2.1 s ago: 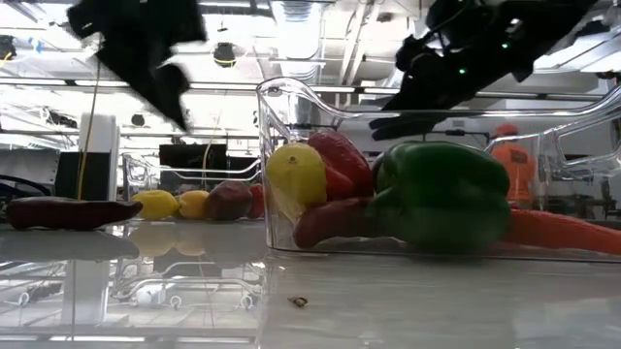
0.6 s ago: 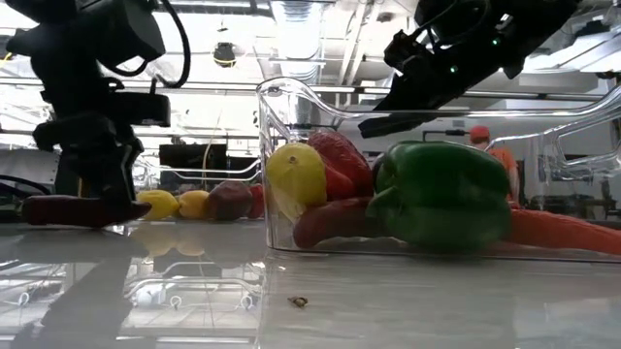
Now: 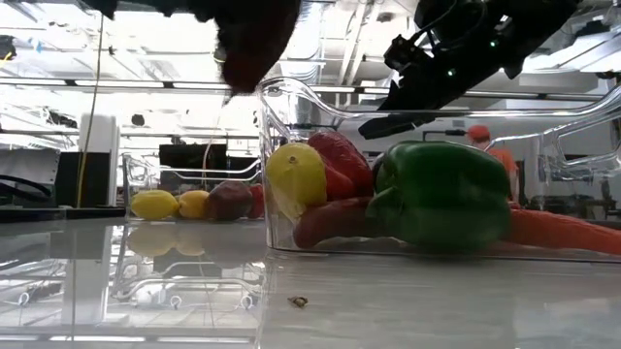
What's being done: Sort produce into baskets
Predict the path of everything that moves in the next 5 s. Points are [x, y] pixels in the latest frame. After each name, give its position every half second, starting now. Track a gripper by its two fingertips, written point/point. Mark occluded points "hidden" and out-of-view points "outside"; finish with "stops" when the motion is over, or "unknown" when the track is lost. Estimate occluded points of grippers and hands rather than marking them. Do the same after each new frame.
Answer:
dark red chili pepper: [256, 41] [365, 79] [454, 143] [500, 176] [500, 176] [500, 176] [500, 176] [526, 179] [545, 180] stops
clear plastic bin of vegetables: [451, 176] [451, 176] [451, 176] [451, 176] [451, 176] [451, 176] [451, 176] [465, 169] [475, 165] stops
robot's left gripper: [293, 8]/outside outside outside [274, 62]/[265, 57] [249, 93]/[241, 91] [261, 134]/[262, 133] [261, 141]/[262, 136] [268, 146]/[270, 141] [270, 155]/[273, 151] [268, 160]/[270, 157] [263, 121]/[259, 118]
robot's right gripper: [360, 132]/[365, 137] [361, 133]/[366, 138] [365, 136]/[372, 145] [346, 157]/[358, 175] [349, 165]/[333, 181] [340, 188]/[315, 198] [370, 177]/[336, 188] [364, 201]/[322, 201] [338, 219]/[304, 212] [329, 237]/[309, 235] [335, 175]/[324, 177]

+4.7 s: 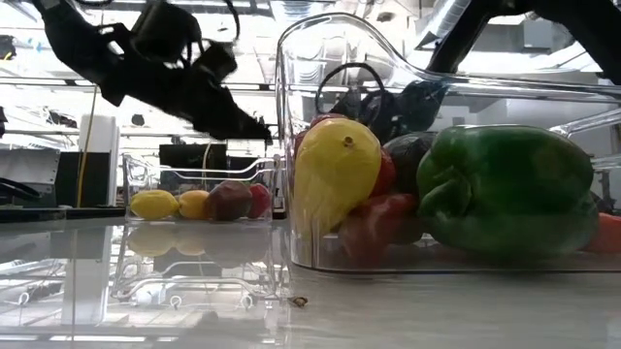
robot's left gripper: [272, 139]/[271, 135] [255, 128]/[250, 126] [238, 96]/[233, 94] [238, 84]/[233, 78] [201, 79]/[195, 69] [178, 77]/[172, 64] [170, 77]/[165, 65] [171, 84]/[166, 74] [172, 98]/[170, 91] stops
robot's right gripper: [326, 227]/[314, 226] [347, 115]/[334, 122] [417, 59]/[405, 92] [420, 71]/[409, 116] [410, 70]/[402, 94] [429, 96]/[422, 114] [443, 100]/[437, 117] [461, 91]/[455, 106] [464, 110]/[465, 122] [472, 112]/[475, 123] [472, 104]/[474, 120]

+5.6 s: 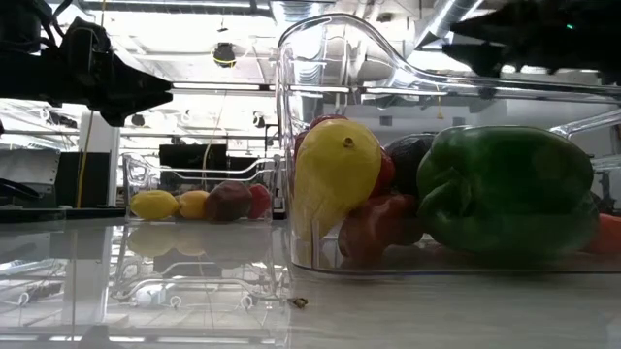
dark red chili pepper: [545, 180] [545, 180] [545, 180] [545, 180] [537, 183] [499, 190] [480, 189] [487, 195] [501, 206] [503, 205] [495, 204]
clear plastic bin of vegetables: [475, 165] [475, 165] [475, 165] [475, 165] [464, 168] [443, 176] [431, 177] stops
robot's right gripper: [449, 27]/[441, 49] [428, 49]/[411, 71] [518, 80]/[450, 104] [546, 142]/[463, 137] [537, 172]/[455, 146] [487, 160]/[415, 126] [457, 117]/[393, 93] [469, 158]/[402, 142] [462, 189]/[409, 181] [456, 195]/[433, 192] [410, 110]/[389, 107]

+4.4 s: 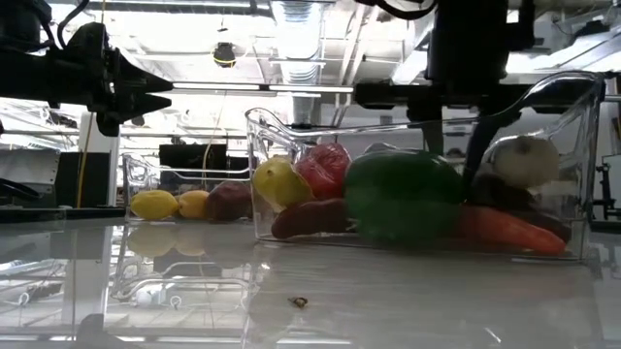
dark red chili pepper: [505, 206] [495, 204] [495, 205] [495, 206] [495, 206] [495, 206] [495, 206] [495, 206] [469, 206] [417, 214] [302, 217]
clear plastic bin of vegetables: [427, 178] [427, 178] [427, 178] [427, 178] [427, 178] [427, 178] [427, 178] [427, 178] [395, 177] [338, 171] [263, 160]
small red strawberry: hidden [413, 135] [308, 100] [244, 79] hidden hidden hidden hidden hidden hidden hidden
robot's left gripper: [171, 104]/[172, 91] [171, 104]/[172, 90] [171, 104]/[172, 90] [171, 105]/[172, 92] [171, 110]/[172, 98] [172, 106]/[173, 94] [171, 104]/[173, 94] [171, 99]/[173, 87] [172, 86]/[167, 66] [182, 75]/[174, 53] [206, 71]/[199, 48]
robot's right gripper: [459, 198]/[436, 195] [427, 136]/[404, 132] [290, 72]/[281, 67] [229, 100]/[230, 94] [238, 92]/[242, 86] [368, 70]/[358, 93] [432, 72]/[409, 102] [533, 111]/[509, 119] [538, 167]/[510, 167] [492, 193]/[463, 197] [426, 212]/[398, 212]

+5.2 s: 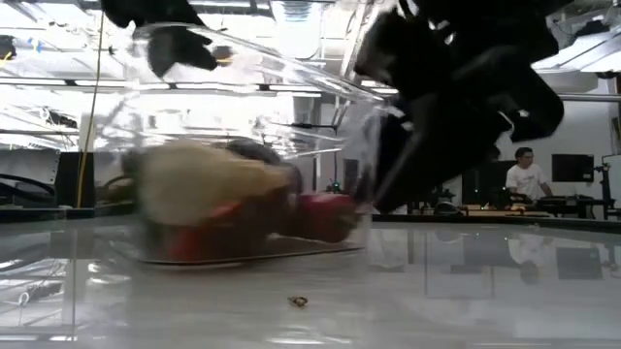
dark red chili pepper: [243, 215] [163, 211] [163, 211] [161, 211] [158, 207] [187, 186] [240, 133] [250, 208] [228, 207] [156, 202] [164, 201]
clear plastic bin of vegetables: [233, 155] [157, 147] [157, 147] [155, 147] [151, 142] [183, 123] [248, 98] [248, 159] [225, 158] [152, 154] [164, 155]
robot's left gripper: [216, 65]/[211, 43] [200, 30]/outside [82, 37]/outside outside [115, 174]/[113, 184] [181, 152]/[185, 163] [172, 90]/[175, 90] [145, 135]/[147, 138] [142, 126]/[134, 118] [135, 36]/[115, 8] outside
robot's right gripper: [387, 207]/[359, 205] [361, 137]/[327, 141] [346, 162]/[317, 154] [341, 163]/[314, 160] [358, 122]/[315, 136] [383, 101]/[331, 119] [364, 102]/[341, 112] [378, 167]/[358, 167] [404, 147]/[370, 154] [342, 120]/[307, 132] [290, 105]/[291, 111]

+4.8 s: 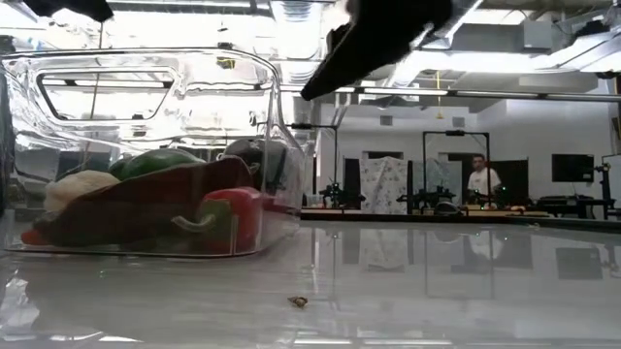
dark red chili pepper: [150, 202] [184, 201] [218, 200] [218, 199] [197, 197] [182, 194] [194, 187] [206, 180] [217, 177] [223, 191] [225, 197]
clear plastic bin of vegetables: [147, 155] [189, 156] [231, 157] [242, 155] [233, 153] [228, 151] [241, 152] [254, 154] [265, 158] [271, 170] [274, 174]
robot's left gripper: [107, 12]/outside outside [58, 10]/outside [68, 7]/outside outside [138, 75]/[84, 54] [84, 128]/[81, 128] [98, 140]/[98, 140] [131, 150]/[131, 150] [180, 137]/[157, 142] [199, 71]/[169, 71]
robot's right gripper: [319, 88]/[308, 97] [278, 137]/[280, 140] [368, 174]/[359, 175] [383, 144]/[372, 149] [381, 69]/[374, 82] [389, 69]/[383, 81] [386, 70]/[381, 82] [389, 60]/[382, 74] [389, 52]/[385, 69] [394, 25]/[392, 45] [372, 87]/[377, 96]

